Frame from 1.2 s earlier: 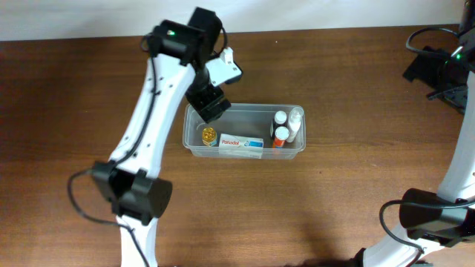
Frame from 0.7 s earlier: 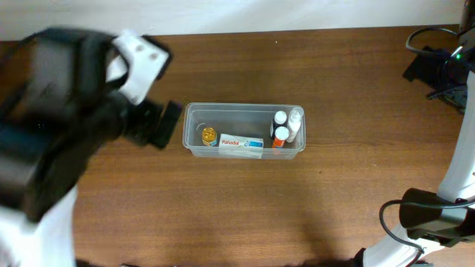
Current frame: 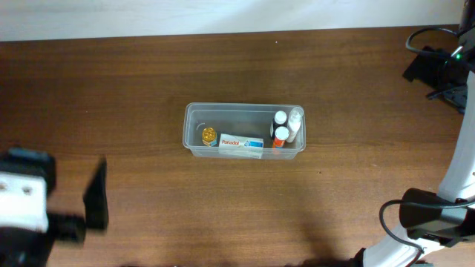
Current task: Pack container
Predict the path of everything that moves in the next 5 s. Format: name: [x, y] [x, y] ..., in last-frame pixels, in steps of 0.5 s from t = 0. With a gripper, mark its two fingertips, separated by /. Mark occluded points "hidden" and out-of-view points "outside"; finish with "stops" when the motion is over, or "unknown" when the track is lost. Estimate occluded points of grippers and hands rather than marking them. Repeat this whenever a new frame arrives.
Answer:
robot's left gripper: [30, 142]/[106, 154] [107, 132]/[158, 143] [124, 157]/[169, 167] [129, 161]/[171, 169] [130, 167]/[170, 174] stops
robot's right gripper: [413, 80]/[453, 105] [413, 80]/[453, 105] [413, 80]/[453, 105] [413, 80]/[453, 105] [413, 80]/[453, 105] [413, 80]/[453, 105] [418, 82]/[460, 105] [412, 62]/[456, 86] [393, 47]/[442, 67] [383, 105]/[425, 117] [361, 145]/[396, 151]

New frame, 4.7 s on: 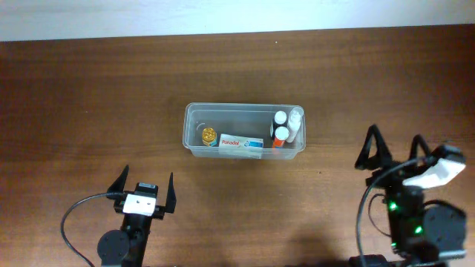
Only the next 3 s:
robot's right gripper: [372, 126]/[411, 135] [354, 150]/[388, 157] [347, 154]/[382, 160] [342, 159]/[380, 163] stops

